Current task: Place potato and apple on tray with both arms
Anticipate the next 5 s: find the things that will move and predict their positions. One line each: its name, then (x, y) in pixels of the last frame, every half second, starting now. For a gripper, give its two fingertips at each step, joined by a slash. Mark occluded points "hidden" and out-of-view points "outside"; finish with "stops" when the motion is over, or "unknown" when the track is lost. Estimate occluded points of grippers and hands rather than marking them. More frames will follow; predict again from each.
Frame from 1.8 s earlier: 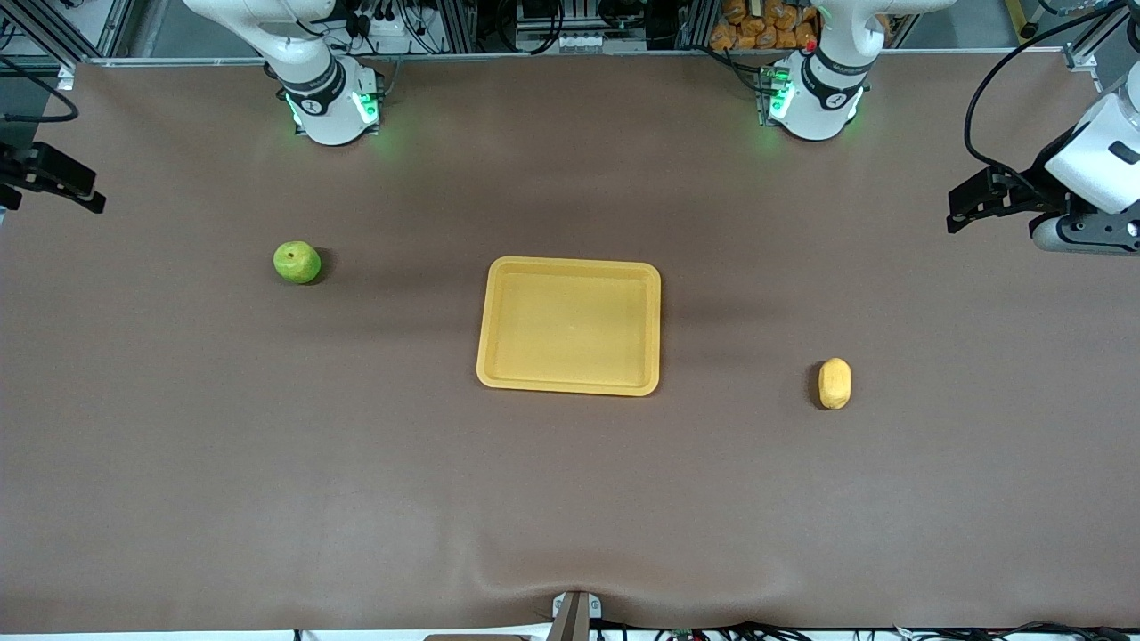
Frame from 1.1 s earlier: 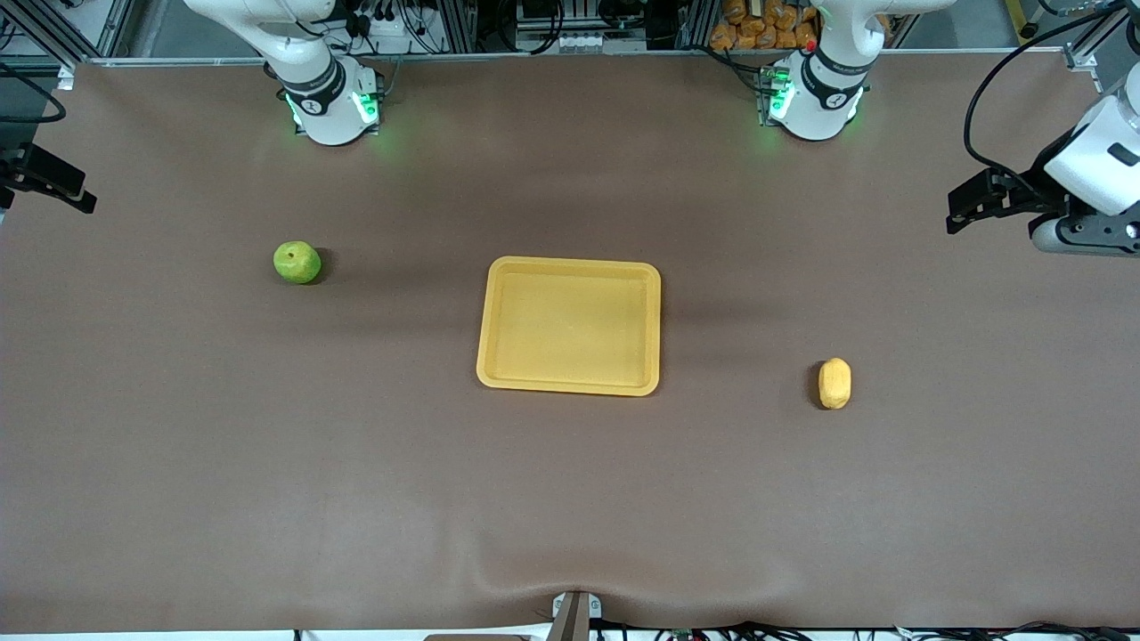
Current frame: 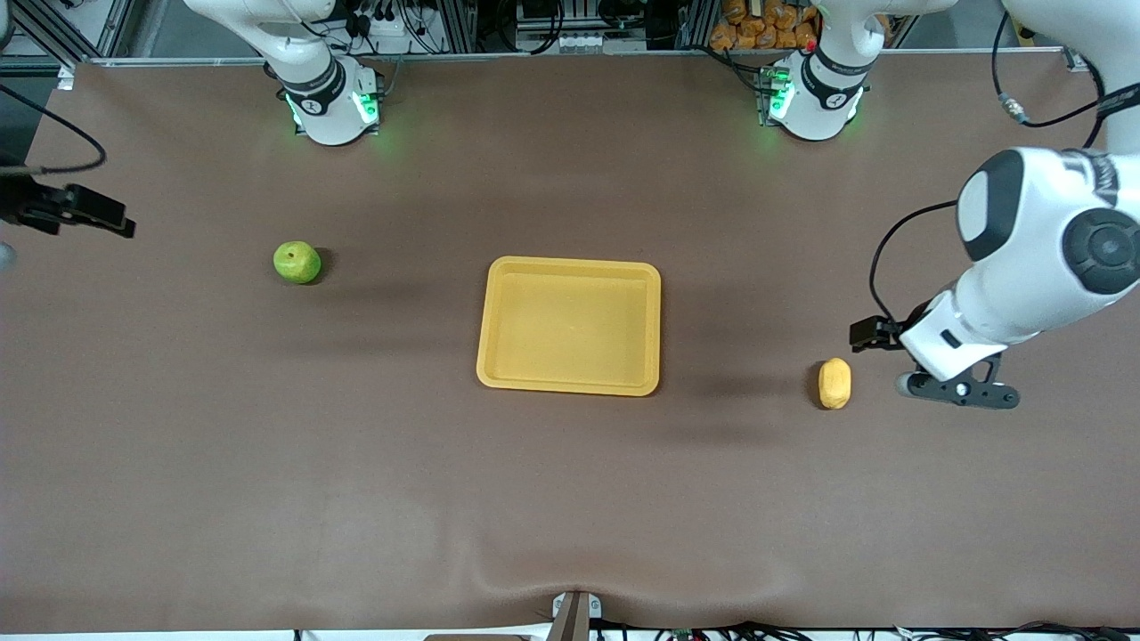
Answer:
yellow potato: (834, 383) (834, 383) (834, 383) (834, 383) (834, 383) (834, 383) (834, 383) (834, 383) (833, 386) (813, 384) (786, 372)
robot's left gripper: (859, 354)/(921, 362) (840, 348)/(898, 354) (829, 349)/(884, 355) (832, 361)/(886, 365) (822, 370)/(873, 374) (823, 376)/(874, 381) (818, 386)/(868, 391) (821, 387)/(869, 393) (824, 391)/(852, 393) (806, 392)/(834, 391) (752, 370)/(781, 367)
robot's right gripper: (64, 229)/(133, 232) (120, 253)/(179, 256) (155, 264)/(208, 268) (192, 257)/(241, 262) (215, 259)/(261, 263) (239, 264)/(283, 268) (250, 262)/(292, 266) (258, 261)/(299, 267) (275, 258)/(315, 265) (281, 254)/(318, 261) (284, 247)/(317, 254)

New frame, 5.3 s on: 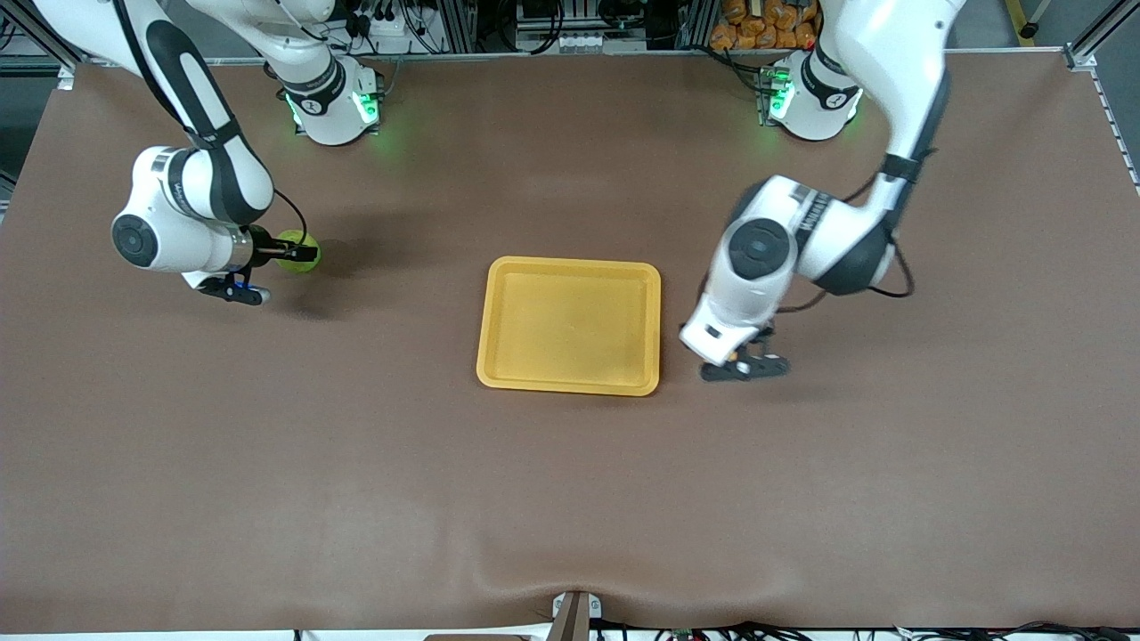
green apple: (297, 251) (316, 247) (348, 246) (386, 248) (424, 250) (460, 257) (491, 273) (505, 284) (519, 295) (524, 306) (524, 306)
yellow potato: hidden (641, 329) (618, 333) (623, 336) (627, 339) stops
robot's left gripper: (702, 351)/(732, 348) (627, 337)/(655, 332) (606, 340)/(632, 334) (612, 346)/(637, 339) (617, 346)/(642, 340) (613, 351)/(657, 338) (624, 357)/(673, 340) (685, 388)/(738, 368) (764, 393)/(824, 376) (845, 373)/(910, 362) (878, 324)/(945, 322)
robot's right gripper: (278, 243)/(312, 251) (296, 240)/(330, 248) (330, 236)/(364, 249) (372, 234)/(405, 252) (409, 236)/(439, 259) (446, 243)/(473, 270) (484, 260)/(509, 288) (512, 272)/(537, 299) (510, 281)/(536, 306) stops

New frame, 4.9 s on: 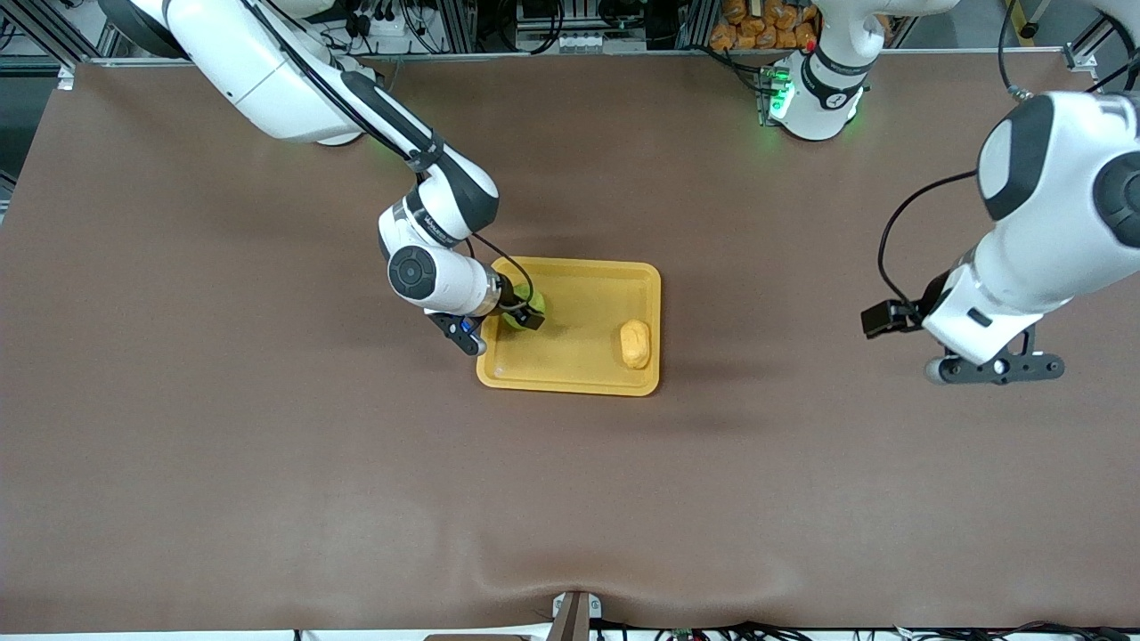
robot's left gripper: (875, 339)/(943, 335) (897, 297)/(966, 302) (913, 273)/(985, 284) (945, 236)/(1022, 244) (954, 230)/(1032, 238) stops
robot's right gripper: (506, 288)/(538, 316) (501, 283)/(534, 315) (484, 281)/(518, 317) (461, 263)/(496, 297) (445, 230)/(489, 255) (366, 214)/(412, 242) (239, 212)/(298, 234) (129, 210)/(195, 225) (28, 210)/(100, 211) outside/(67, 200) outside/(75, 196)

